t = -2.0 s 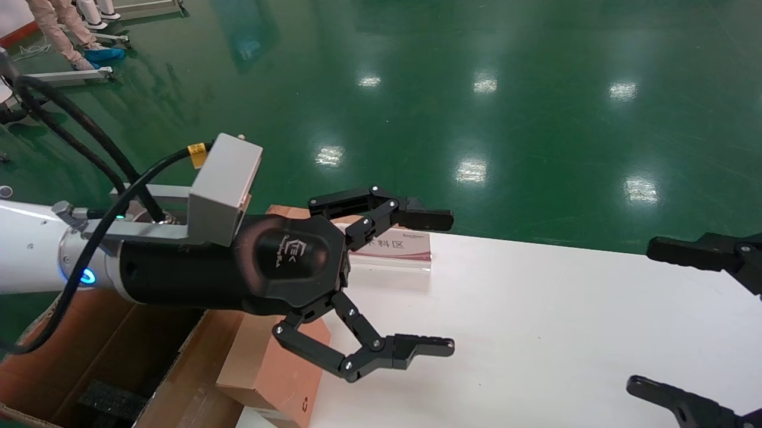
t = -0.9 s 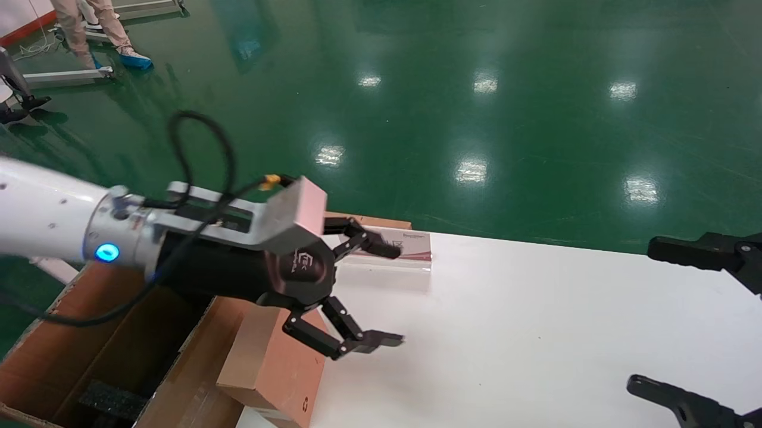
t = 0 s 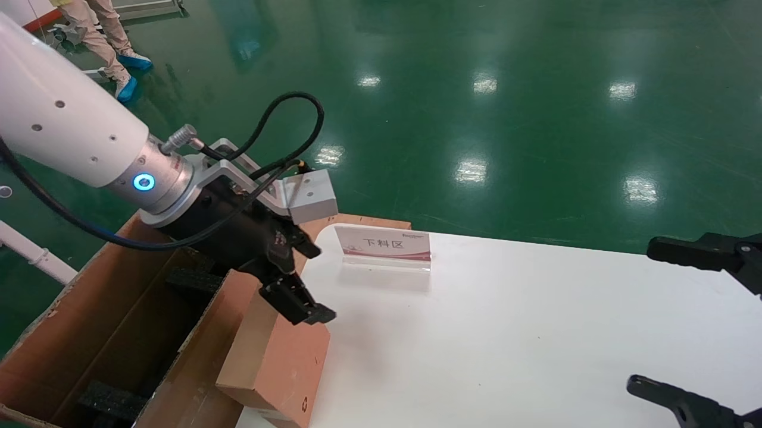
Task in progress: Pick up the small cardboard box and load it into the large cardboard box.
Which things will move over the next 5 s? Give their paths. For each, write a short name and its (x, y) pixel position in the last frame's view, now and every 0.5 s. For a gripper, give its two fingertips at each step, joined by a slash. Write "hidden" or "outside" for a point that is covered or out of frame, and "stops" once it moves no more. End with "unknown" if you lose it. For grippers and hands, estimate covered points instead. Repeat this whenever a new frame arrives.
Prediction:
small cardboard box: (276, 352) (276, 352) (276, 352) (276, 352) (274, 351) (273, 351) (269, 351) (263, 340) (266, 258) (185, 176) (95, 207)
robot's left gripper: (338, 319)/(333, 264) (295, 338)/(284, 286) (278, 364)/(263, 312) (284, 369)/(265, 320) (288, 358)/(268, 312) (288, 357)/(268, 313) (286, 353)/(271, 320) (283, 345)/(276, 329) (288, 280)/(281, 267) (214, 158)/(205, 145) (122, 201)/(113, 188)

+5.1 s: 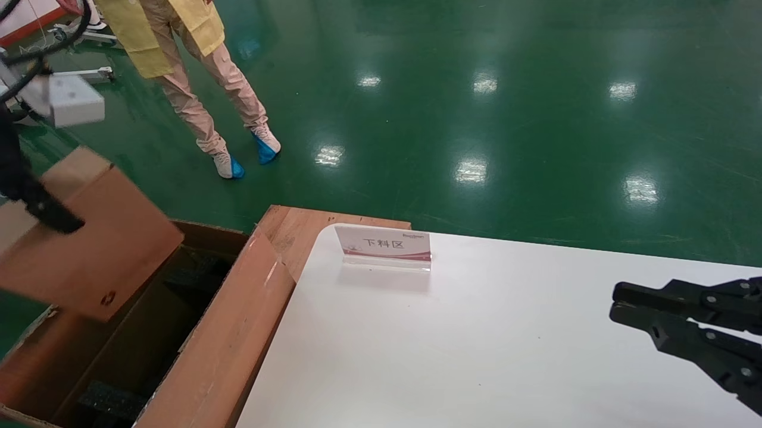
small cardboard box: (79, 235) (83, 298) (89, 310) (90, 306) (92, 306) (94, 310) (94, 322) (96, 335) (121, 344) (147, 353) (166, 360)
robot's left gripper: (109, 223)/(100, 211) (105, 279)/(95, 269) (115, 291)/(105, 283) (109, 283)/(99, 275) (110, 279)/(100, 270) (110, 283)/(100, 275) (109, 299)/(100, 291) (103, 309)/(96, 304) (105, 311)/(96, 303) (110, 314)/(89, 297) (163, 267)/(138, 240)

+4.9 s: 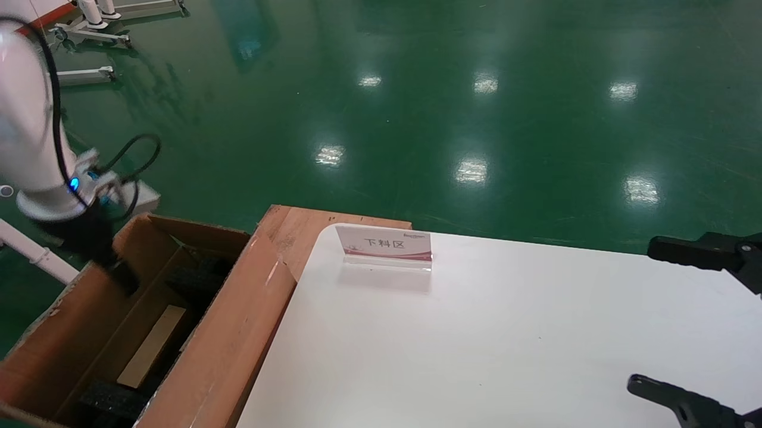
robot's left gripper: (141, 285)/(115, 260) (230, 240)/(208, 208) (314, 269)/(298, 230) (407, 322)/(398, 270) (473, 357)/(468, 283) (482, 363)/(483, 260) (460, 357)/(464, 240) stops

